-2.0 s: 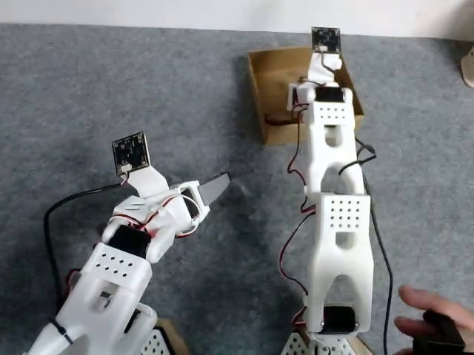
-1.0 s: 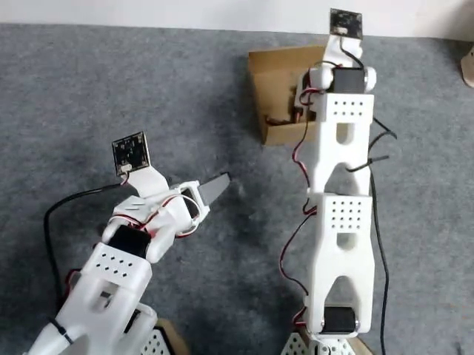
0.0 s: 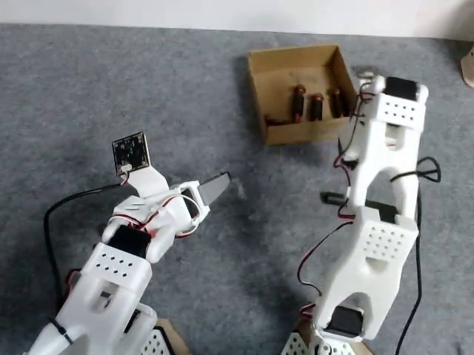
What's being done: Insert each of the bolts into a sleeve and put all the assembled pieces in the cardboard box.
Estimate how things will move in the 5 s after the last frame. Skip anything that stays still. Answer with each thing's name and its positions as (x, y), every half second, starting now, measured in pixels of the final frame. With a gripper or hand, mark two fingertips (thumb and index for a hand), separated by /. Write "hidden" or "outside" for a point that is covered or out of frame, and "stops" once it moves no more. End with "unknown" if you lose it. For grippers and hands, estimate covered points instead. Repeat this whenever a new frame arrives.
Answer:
left gripper: (176, 189)/(229, 175) (176, 189)/(229, 175) (177, 189)/(230, 175) (177, 189)/(230, 175) (177, 189)/(230, 175) (170, 188)/(221, 173) (133, 188)/(179, 159) (102, 204)/(141, 174) (88, 213)/(114, 176) (92, 223)/(107, 186) (99, 234)/(104, 199)
right gripper: (345, 164)/(363, 155) (356, 189)/(365, 170) (357, 206)/(360, 185) (353, 211)/(354, 189) (340, 208)/(341, 187) (333, 211)/(335, 194) (332, 218)/(335, 206) (324, 218)/(330, 209) (317, 219)/(324, 211) stops

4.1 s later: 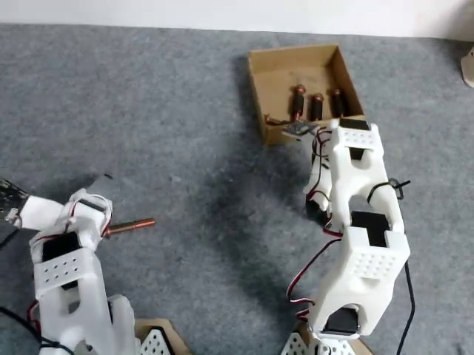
copper bolt: (127, 227) (127, 227) (127, 227) (127, 227) (127, 227) (132, 230) (137, 233) (156, 211) (170, 191) (176, 202) (200, 190)
left gripper: (86, 214)/(110, 175) (93, 225)/(106, 188) (101, 236)/(103, 202) (108, 238)/(105, 210) (110, 237)/(108, 221) (114, 236)/(114, 224) (120, 235)/(122, 224) (140, 207)/(146, 199) (157, 184)/(165, 177) (165, 192)/(174, 187) (187, 180)/(196, 174)
right gripper: (316, 219)/(323, 212) (315, 219)/(322, 212) (314, 220)/(321, 212) (314, 220)/(321, 212) (305, 218)/(312, 211) (303, 210)/(311, 204) (305, 201)/(313, 196) (305, 205)/(313, 202) (293, 197)/(301, 195) (287, 197)/(297, 195) (279, 197)/(290, 195)

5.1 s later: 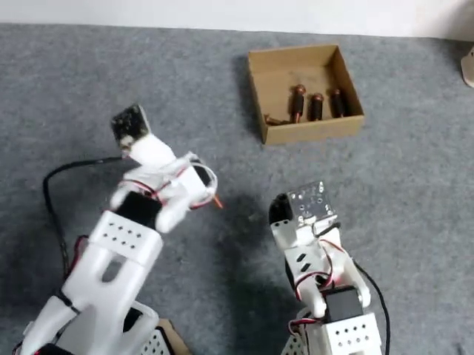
copper bolt: (205, 186) (226, 176) (247, 166) (248, 154) (245, 160) (248, 163) (251, 168) (248, 165) (249, 169) (254, 165) (255, 172)
black sleeve: (283, 204) (276, 200) (270, 196) (270, 196) (270, 196) (270, 196) (268, 196) (262, 197) stops
left gripper: (193, 176)/(201, 169) (217, 166)/(227, 162) (241, 156)/(253, 155) (239, 141)/(254, 138) (232, 149)/(248, 144) (236, 152)/(252, 147) (241, 156)/(256, 152) (238, 153)/(252, 150) (242, 159)/(255, 157) (243, 154)/(258, 150) (244, 162)/(259, 159)
right gripper: (278, 197)/(288, 195) (270, 194)/(281, 191) (261, 190)/(274, 187) (261, 190)/(274, 187) (262, 190)/(274, 187) (262, 190)/(275, 187) (261, 191)/(273, 187) (255, 192)/(268, 189) stops

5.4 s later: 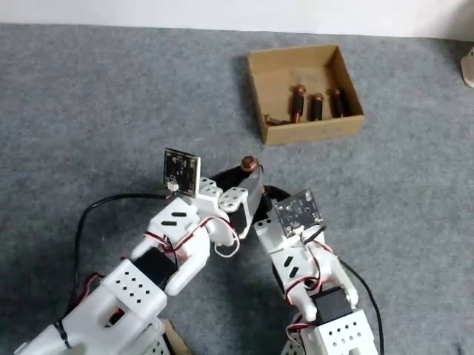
copper bolt: (257, 178) (261, 183) (256, 183) (255, 185) hidden hidden hidden (294, 144) (295, 120) hidden (292, 100)
black sleeve: (264, 199) (270, 200) (264, 202) (260, 203) (266, 201) (276, 190) (284, 170) (292, 151) (295, 123) hidden hidden
left gripper: (247, 169)/(261, 166) (250, 174)/(265, 172) (246, 175)/(261, 173) (243, 176)/(265, 175) (242, 174)/(276, 175) (226, 177)/(262, 176) (189, 183)/(225, 174) (151, 188)/(189, 172) (122, 202)/(157, 183) (118, 204)/(151, 180) (118, 204)/(151, 180)
right gripper: (257, 192)/(270, 189) (262, 192)/(275, 188) (256, 194)/(269, 190) (252, 196)/(265, 192) (258, 194)/(271, 190) (270, 184)/(283, 180) (277, 166)/(290, 162) (284, 148)/(296, 145) (289, 114)/(300, 111) (293, 92)/(304, 89) (290, 91)/(308, 89)

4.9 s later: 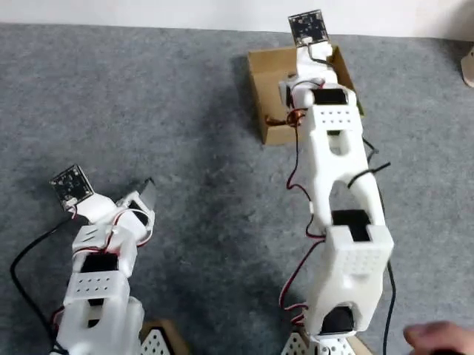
copper bolt: (295, 99) (283, 105) (274, 109) stops
left gripper: (118, 204)/(151, 180) (118, 204)/(151, 180) (118, 204)/(151, 180) (127, 209)/(142, 199) (129, 212)/(138, 206) (127, 215)/(134, 210) (124, 218)/(132, 214) (125, 226)/(132, 223) (124, 239)/(132, 238) (121, 250)/(130, 249) (121, 252)/(130, 251)
right gripper: (290, 91)/(307, 89) (292, 90)/(312, 88) (296, 88)/(320, 88) (322, 102)/(343, 103) (332, 132)/(349, 133) (329, 165)/(342, 166) (325, 197)/(335, 198) (323, 219)/(332, 221) (322, 222)/(330, 222) (321, 221)/(329, 222) (318, 245)/(325, 246)
human hand: (413, 354)/(406, 332) (416, 354)/(410, 340) (418, 354)/(413, 347) outside outside outside outside outside outside outside outside

